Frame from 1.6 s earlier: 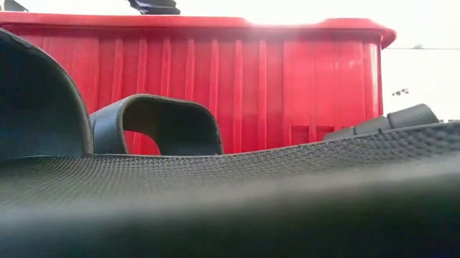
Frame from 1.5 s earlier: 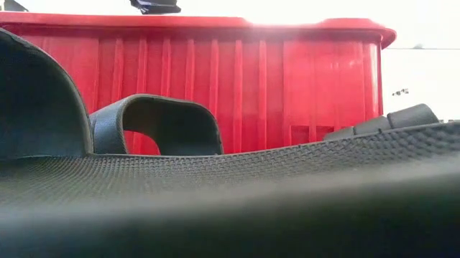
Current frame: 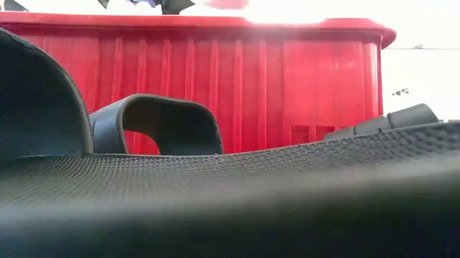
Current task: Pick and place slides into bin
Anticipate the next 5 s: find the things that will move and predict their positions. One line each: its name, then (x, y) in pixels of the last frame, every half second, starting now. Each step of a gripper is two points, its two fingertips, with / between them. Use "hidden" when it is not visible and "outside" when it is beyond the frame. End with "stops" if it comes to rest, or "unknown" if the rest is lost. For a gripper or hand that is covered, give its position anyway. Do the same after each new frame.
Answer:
red slide: (224, 4) (231, 8) (236, 12) (236, 11) (236, 11) (236, 12) (233, 11) (221, 3) hidden hidden hidden
left gripper: (183, 39)/(201, 32) (181, 37)/(201, 31) (180, 36)/(201, 30) (180, 38)/(200, 33) (180, 39)/(201, 34) (180, 39)/(201, 33) (179, 38)/(200, 32) (166, 39)/(187, 33) (156, 42)/(178, 38) (154, 49)/(176, 46) (152, 56)/(176, 54)

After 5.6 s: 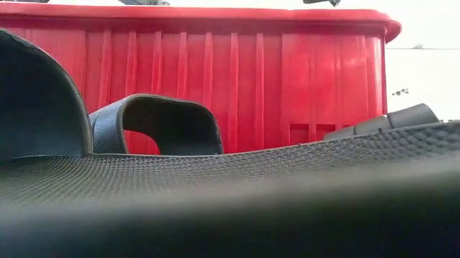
left gripper: (151, 64)/(176, 64) (151, 72)/(176, 72) (147, 75)/(172, 75) (156, 75)/(181, 75) (161, 75)/(186, 75) (165, 75)/(190, 75) (178, 75)/(200, 75) (194, 82)/(212, 82) (194, 100)/(212, 100) (189, 108)/(207, 108) (187, 109)/(203, 109)
right gripper: (298, 32)/(316, 32) (296, 34)/(314, 34) (291, 37)/(309, 37) (293, 37)/(308, 37) (299, 37)/(312, 37) (303, 37)/(315, 37) (311, 37)/(322, 37) (318, 37)/(328, 37) stops

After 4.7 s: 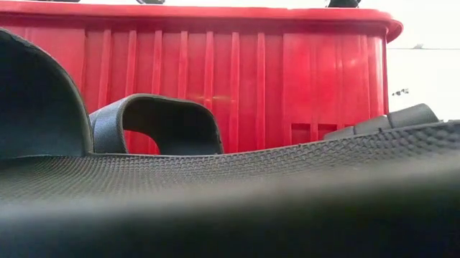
left gripper: (187, 111)/(205, 111) (187, 108)/(201, 108) (190, 102)/(204, 102) (190, 113)/(205, 113) (190, 118)/(205, 118) (190, 118)/(205, 118) (190, 118)/(208, 118) (187, 104)/(212, 104) (180, 74)/(212, 74) outside outside

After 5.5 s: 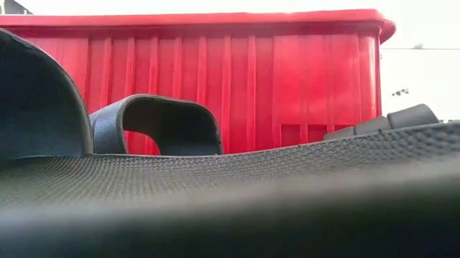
right gripper: outside outside (439, 75)/(459, 80) (372, 105)/(411, 126) (364, 115)/(399, 129) outside outside outside (405, 99)/(459, 115) (384, 108)/(437, 126) (368, 118)/(425, 133)

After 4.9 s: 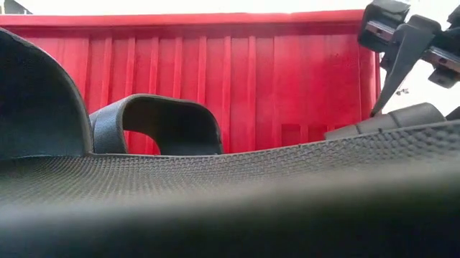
black slide with grooved strap: (395, 135) (395, 135) (390, 129) (406, 99) hidden hidden hidden (260, 6) hidden hidden hidden
right gripper: (371, 116)/(428, 133) (356, 125)/(413, 133) (354, 111)/(374, 115) (370, 75)/(389, 79) outside outside outside outside (249, 75)/(264, 75) (252, 97)/(268, 97) (252, 97)/(275, 97)

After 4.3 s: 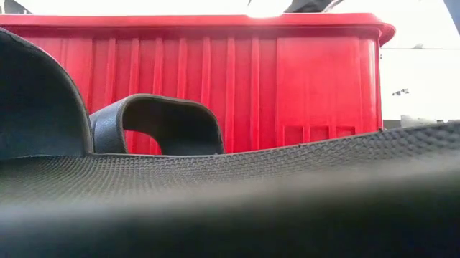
right gripper: (252, 97)/(266, 97) (252, 97)/(272, 97) (252, 97)/(279, 97) (252, 97)/(284, 97) (252, 95)/(284, 95) (254, 85)/(286, 85) (259, 60)/(292, 60) outside outside outside outside

